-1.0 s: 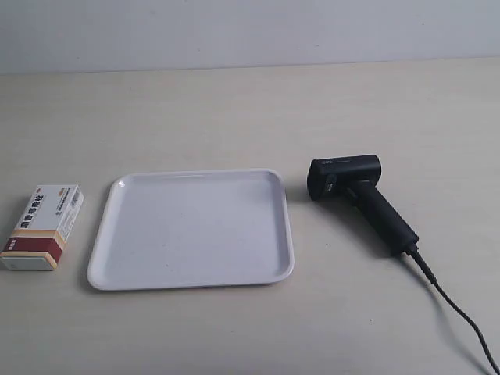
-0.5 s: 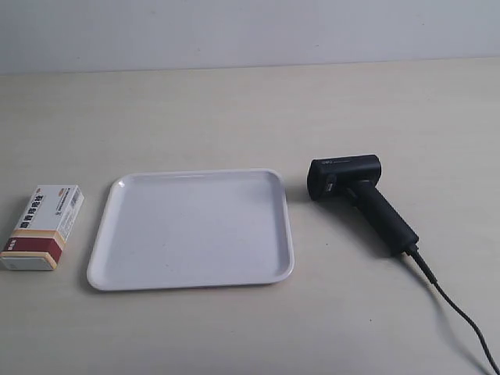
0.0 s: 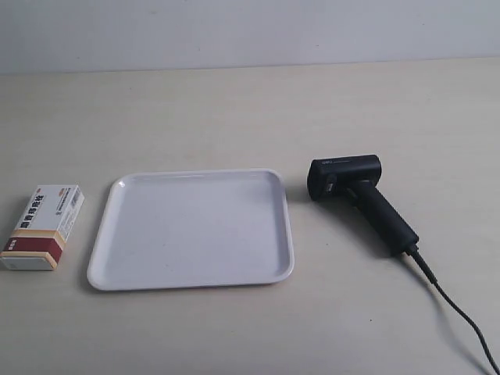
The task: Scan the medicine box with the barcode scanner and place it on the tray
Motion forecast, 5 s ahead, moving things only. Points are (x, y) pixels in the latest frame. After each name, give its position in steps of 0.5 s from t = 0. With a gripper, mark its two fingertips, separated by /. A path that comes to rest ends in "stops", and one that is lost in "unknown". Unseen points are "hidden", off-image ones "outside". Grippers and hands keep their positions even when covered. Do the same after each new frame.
white and red medicine box: (43, 227) (43, 227) (44, 222) (63, 194) (146, 169) (176, 165) (177, 171) (183, 175) (187, 193) (184, 203) (184, 203)
black barcode scanner: (364, 198) (364, 198) (364, 198) (364, 198) (364, 198) (366, 198) (373, 192) (381, 184) (381, 195) (378, 201) (378, 201)
robot's left gripper: outside outside/(61, 201) (13, 217)/(77, 226) (45, 129)/(83, 147) (168, 134)/(179, 176) (165, 148)/(174, 189) (164, 152)/(173, 193) (165, 146)/(174, 192) (181, 176)/(192, 215) (173, 175)/(197, 234) (93, 31)/(97, 33)
robot's right gripper: outside outside outside outside (354, 162)/(410, 157) (339, 200)/(389, 189) (354, 186)/(383, 176) (367, 175)/(395, 160) (361, 207)/(390, 200) (354, 206)/(395, 199) (450, 68)/(477, 64)

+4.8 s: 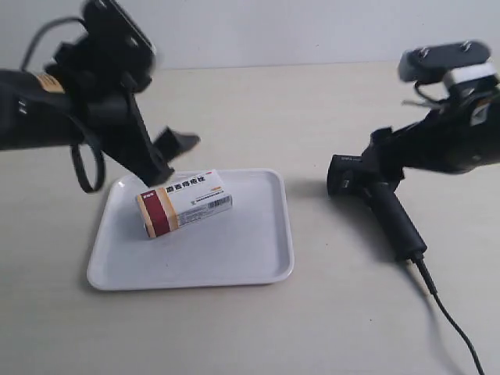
robot's left gripper: (148, 80)/(194, 137) (2, 168)/(4, 169) outside outside outside stops
robot's right gripper: (366, 160)/(431, 148) outside outside outside outside outside (494, 191)/(494, 191) (497, 205)/(497, 205) outside outside outside

